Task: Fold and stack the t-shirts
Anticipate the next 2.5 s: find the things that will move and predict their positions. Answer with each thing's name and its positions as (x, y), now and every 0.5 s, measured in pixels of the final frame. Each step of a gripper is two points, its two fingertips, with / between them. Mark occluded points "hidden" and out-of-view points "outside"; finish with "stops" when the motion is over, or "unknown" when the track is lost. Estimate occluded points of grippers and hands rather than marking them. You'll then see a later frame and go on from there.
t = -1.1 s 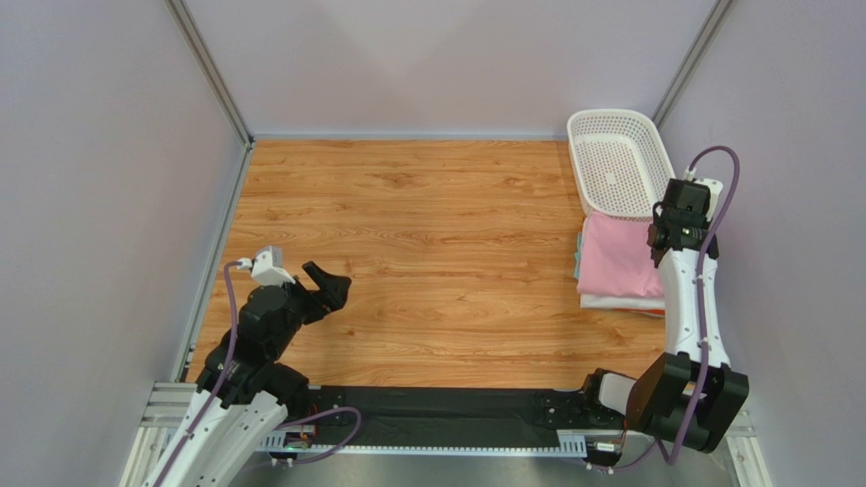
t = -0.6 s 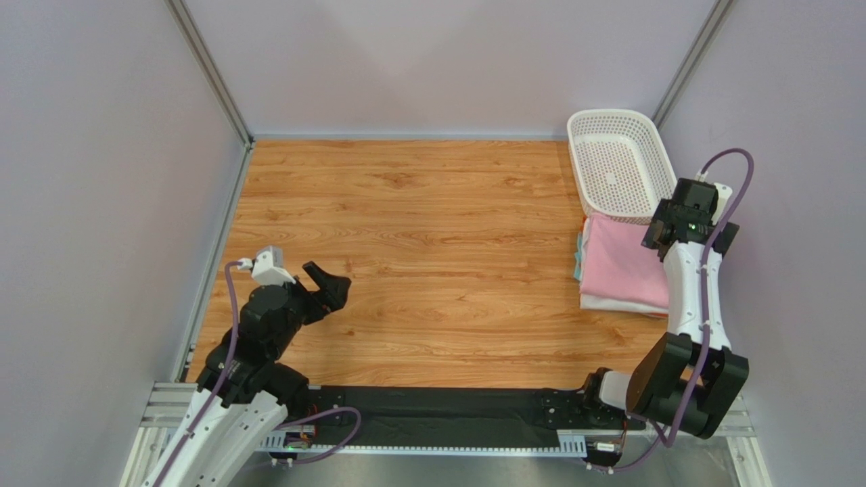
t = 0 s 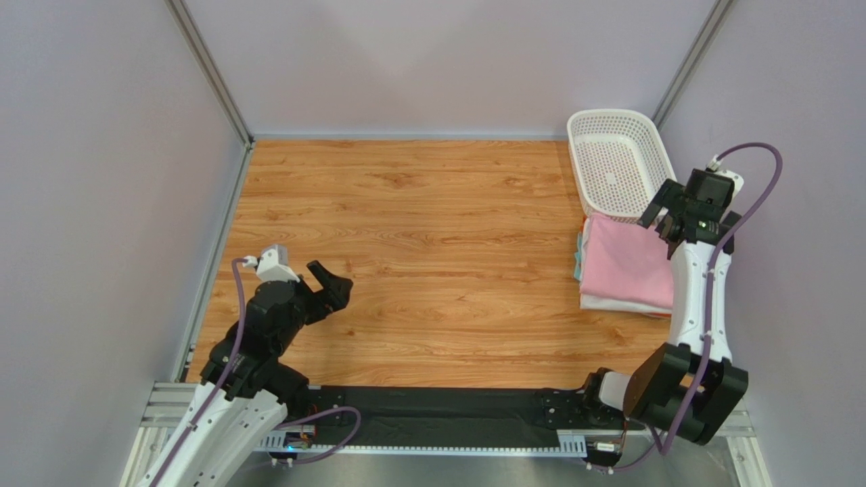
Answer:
robot's right gripper: (656, 223)/(696, 245) (658, 218)/(695, 239) (647, 209)/(681, 232) (586, 204)/(624, 219) (549, 260)/(583, 265) (547, 260)/(580, 264)

